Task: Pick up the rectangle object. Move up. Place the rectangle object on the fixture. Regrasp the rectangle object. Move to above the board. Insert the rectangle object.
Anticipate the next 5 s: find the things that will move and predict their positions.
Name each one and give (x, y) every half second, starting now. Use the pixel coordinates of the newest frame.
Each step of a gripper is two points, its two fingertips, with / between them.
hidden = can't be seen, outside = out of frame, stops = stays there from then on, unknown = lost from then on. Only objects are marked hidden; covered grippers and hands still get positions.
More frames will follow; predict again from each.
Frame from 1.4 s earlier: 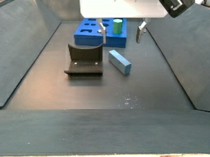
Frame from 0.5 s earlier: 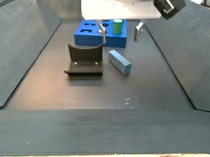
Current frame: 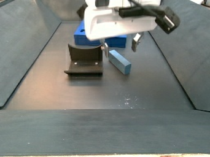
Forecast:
light blue rectangular block: (120, 62) (120, 62) (120, 62) (120, 62) (121, 62) (123, 61) (122, 60) (122, 58) (123, 51) (124, 39) (126, 25)
gripper: (109, 57)/(131, 52) (105, 56)/(126, 51) (109, 62)/(129, 57) (110, 66)/(130, 61) (113, 67)/(132, 62) (119, 66)/(127, 64) (118, 66)/(126, 63) (118, 65)/(126, 62) (119, 56)/(127, 53) (119, 45)/(128, 42) (121, 31)/(130, 28)

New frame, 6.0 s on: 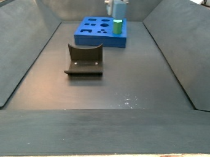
light blue rectangular block: (117, 7) (106, 4) (95, 6) (88, 10) (84, 14) (83, 16) (83, 21) (84, 37) (84, 50) hidden (84, 55)
gripper: (108, 13)/(119, 14) (97, 12)/(109, 12) (88, 12)/(100, 13) (78, 20)/(92, 21) (76, 21)/(90, 21) (77, 20)/(90, 20) (77, 23)/(91, 23) (79, 44)/(91, 43) (79, 59)/(90, 58) (73, 60)/(96, 60) (69, 47)/(94, 47)

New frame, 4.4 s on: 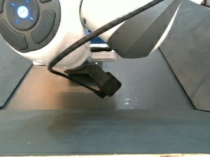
gripper: (75, 60)/(94, 60) (70, 50)/(95, 50) (66, 35)/(94, 34) (66, 14)/(94, 12) (69, 4)/(96, 2) (69, 6)/(96, 2) (69, 7)/(96, 3) (69, 8)/(97, 3) (69, 8)/(96, 4) (68, 7)/(97, 4) (68, 6)/(97, 4)

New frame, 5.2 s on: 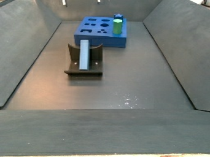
light blue rectangular block: (84, 55) (84, 55) (84, 55) (84, 55) (84, 55) (84, 55) (84, 55) (79, 47) (64, 26) (48, 7) hidden
gripper: (68, 6)/(97, 3) (68, 4)/(98, 3) (68, 4)/(98, 2) (72, 21)/(99, 19) (74, 40)/(99, 38) (75, 52)/(99, 51) (74, 53)/(98, 51) (74, 47)/(85, 46) (59, 26)/(71, 26) outside outside

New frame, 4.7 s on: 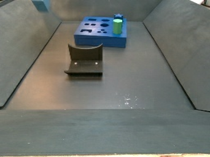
light blue rectangular block: (41, 1) hidden hidden hidden hidden hidden hidden hidden hidden (108, 0) (114, 0)

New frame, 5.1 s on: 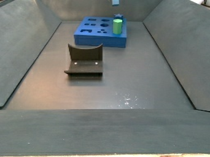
light blue rectangular block: (116, 0) (116, 0) (116, 0) (113, 0) (109, 1) (105, 2) (102, 1) (99, 1) (99, 1) (99, 1) (97, 1)

